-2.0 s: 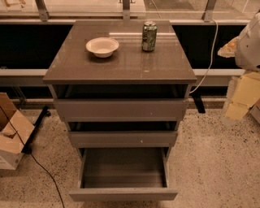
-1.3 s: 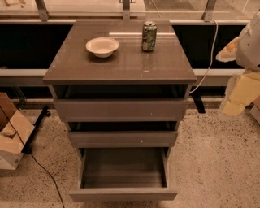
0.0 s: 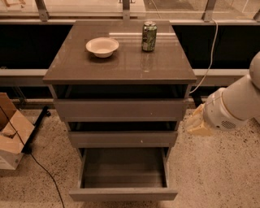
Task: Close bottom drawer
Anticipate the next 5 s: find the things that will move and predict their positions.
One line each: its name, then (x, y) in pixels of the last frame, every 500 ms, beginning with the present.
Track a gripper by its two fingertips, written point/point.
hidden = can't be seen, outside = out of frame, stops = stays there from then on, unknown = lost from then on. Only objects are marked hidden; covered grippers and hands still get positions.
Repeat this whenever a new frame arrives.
robot gripper with yellow fingers: (187, 121)/(187, 130) (184, 127)/(184, 136) (180, 132)/(180, 142) (176, 145)/(178, 153) (174, 154)/(175, 162) (174, 159)/(174, 167) (173, 163)/(174, 171) (174, 170)/(174, 178) (171, 180)/(171, 187) (168, 185)/(169, 191) (166, 189)/(167, 194)

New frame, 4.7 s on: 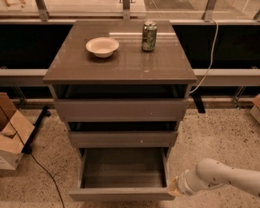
grey bottom drawer: (123, 173) (123, 173) (123, 173) (123, 173) (123, 173) (123, 171) (123, 169) (123, 167) (124, 161) (124, 158) (124, 155)
robot gripper with yellow fingers: (167, 187)/(168, 193) (166, 190)/(166, 195) (164, 192)/(165, 197) (161, 195)/(162, 199) (159, 197)/(160, 201) (157, 198)/(157, 201) (155, 195)/(155, 198) (152, 191)/(153, 194) (147, 185)/(148, 188) (143, 178)/(143, 182) (142, 173)/(142, 176)

